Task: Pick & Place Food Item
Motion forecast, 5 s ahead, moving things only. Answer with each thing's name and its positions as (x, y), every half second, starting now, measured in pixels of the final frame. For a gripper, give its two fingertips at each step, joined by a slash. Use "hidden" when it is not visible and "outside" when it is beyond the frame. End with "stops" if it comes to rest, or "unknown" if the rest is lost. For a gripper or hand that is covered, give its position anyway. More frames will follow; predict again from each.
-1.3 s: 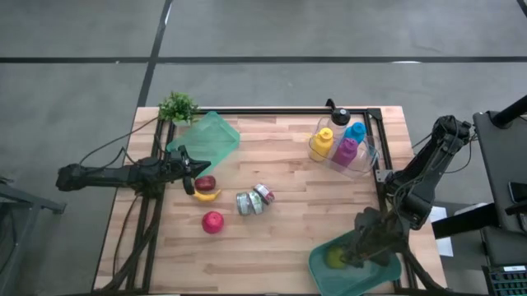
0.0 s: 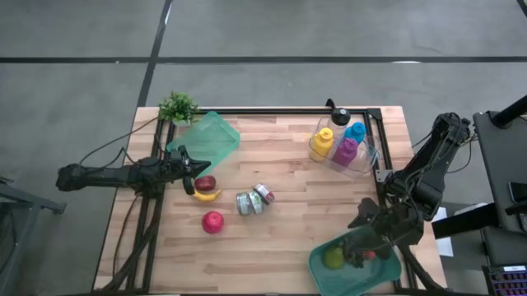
robot's right gripper: (351, 247)/(349, 229) (336, 220)/(337, 200) (324, 213)/(324, 190) (300, 210)/(302, 188) (287, 207)/(289, 185) (287, 176)/(289, 154) (309, 167)/(310, 148) stops

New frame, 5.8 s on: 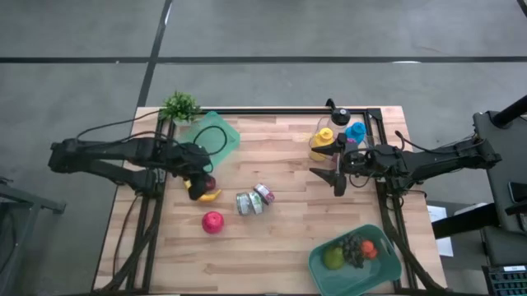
robot's left gripper: (212, 180)/(212, 180) (207, 186)/(208, 187) (199, 190)/(206, 201) (200, 200)/(209, 214) (209, 206)/(219, 222) (208, 212)/(217, 229) (211, 214)/(218, 230) stops

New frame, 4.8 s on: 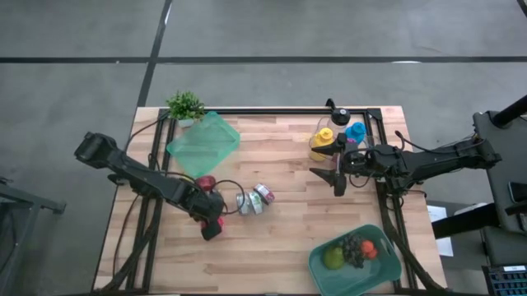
red apple: (212, 222) (233, 224) (254, 226) (274, 229) (291, 243) (292, 247) (292, 249) (290, 249) (288, 248) (287, 247) (288, 243)
robot's left gripper: (210, 215)/(217, 228) (226, 210)/(232, 225) (256, 207)/(255, 227) (273, 219)/(272, 242) (290, 233)/(289, 257) (291, 237)/(291, 260) (292, 240)/(292, 260) (286, 239)/(288, 257) (285, 238)/(288, 257) (286, 237)/(288, 258) (286, 233)/(289, 255)

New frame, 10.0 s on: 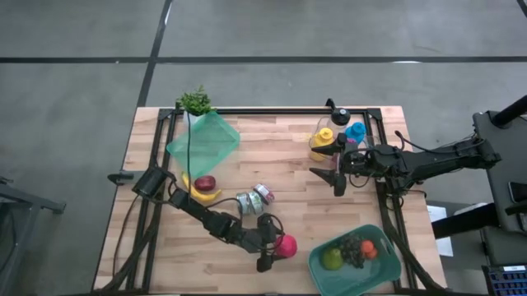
red apple: (285, 246) (287, 246) (291, 246) (293, 240) (297, 237) (295, 237) (289, 236) (284, 236) stops
robot's left gripper: (285, 235)/(286, 258) (287, 234)/(287, 258) (291, 234)/(290, 259) (293, 226)/(293, 253) (297, 223)/(296, 251) (291, 228)/(290, 254) (281, 225)/(281, 249) (282, 225)/(284, 248) (281, 227)/(282, 249) stops

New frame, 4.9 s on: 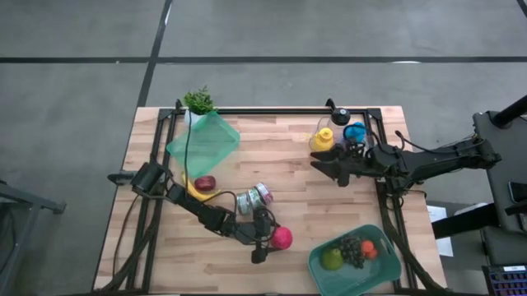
red apple: (281, 238) (281, 238) (281, 238) (282, 237) (284, 227) (287, 218) (289, 209) (289, 209) (286, 209) (280, 210) (278, 210)
robot's left gripper: (279, 228)/(280, 250) (279, 228)/(280, 250) (279, 228)/(280, 250) (282, 226)/(281, 250) (286, 210)/(287, 235) (287, 197)/(290, 222) (287, 197)/(290, 222) (287, 197)/(290, 222) (285, 198)/(287, 222) (278, 199)/(280, 223) (277, 199)/(278, 222)
robot's right gripper: (310, 163)/(310, 155) (302, 184)/(302, 178) (290, 212)/(292, 206) (296, 217)/(303, 214) (296, 216)/(304, 214) (298, 212)/(306, 210) (297, 206)/(306, 204) stops

